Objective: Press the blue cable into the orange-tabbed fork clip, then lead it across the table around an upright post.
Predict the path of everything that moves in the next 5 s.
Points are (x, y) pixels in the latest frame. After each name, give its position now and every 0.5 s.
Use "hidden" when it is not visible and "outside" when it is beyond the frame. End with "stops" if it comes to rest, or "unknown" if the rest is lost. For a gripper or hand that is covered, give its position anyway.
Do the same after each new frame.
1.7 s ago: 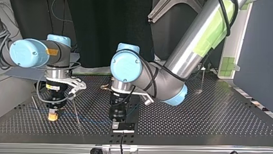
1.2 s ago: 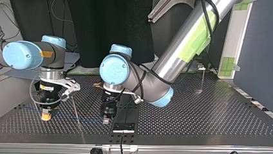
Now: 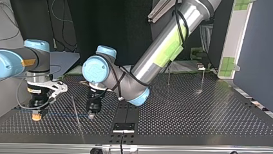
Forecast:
blue cable: (107, 103) (106, 102) (106, 102) (105, 101) (104, 101) (102, 101) (101, 102) (99, 102) (99, 94) (99, 85) (99, 84)
robot's left gripper: (91, 118) (93, 118) (97, 112) (98, 108) (100, 105) (100, 105) (100, 104) (103, 103) stops
robot's right gripper: (40, 114) (39, 116) (42, 115) (47, 110) (55, 103) (63, 96) (69, 90) (74, 82) (74, 76) (76, 74) (77, 71)

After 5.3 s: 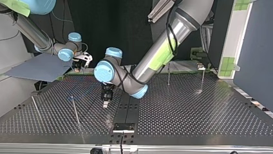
robot's left gripper: (106, 104) (108, 104) (121, 108) (124, 110) (123, 98) (112, 75) (112, 61) (113, 59) (108, 56) (107, 57) (99, 62)

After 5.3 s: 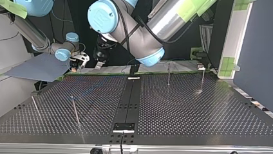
robot's left gripper: (98, 64) (99, 64) (99, 63) (99, 63) (97, 66) (91, 76) (86, 82) (82, 80) (88, 77) (92, 79) (94, 80)

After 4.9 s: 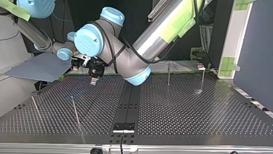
blue cable: (102, 80) (102, 80) (101, 80) (101, 80) (99, 81) (98, 83) (96, 86) (93, 95) (90, 104) (88, 112) (89, 112)
robot's left gripper: (94, 80) (95, 81) (87, 80) (88, 85) (86, 87) (87, 85) (90, 93) (92, 104) (81, 119) (78, 127) (85, 121)

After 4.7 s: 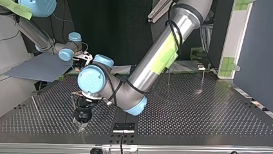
blue cable: (88, 113) (90, 111) (95, 102) (96, 100) (96, 98) (94, 98) (93, 95) (96, 92) (98, 91) (97, 93) (97, 95)
robot's left gripper: (79, 127) (89, 117) (97, 103) (96, 96) (99, 99) (94, 96) (93, 90) (97, 91) (99, 86) (97, 92) (97, 94)

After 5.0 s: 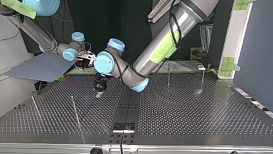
robot's left gripper: (97, 94) (100, 100) (103, 100) (107, 104) (110, 105) (114, 101) (115, 99) (112, 94) (107, 93) (101, 100) (90, 98)
robot's right gripper: (82, 68) (81, 68) (79, 63) (75, 59) (68, 57) (69, 58) (70, 58) (72, 59) stops

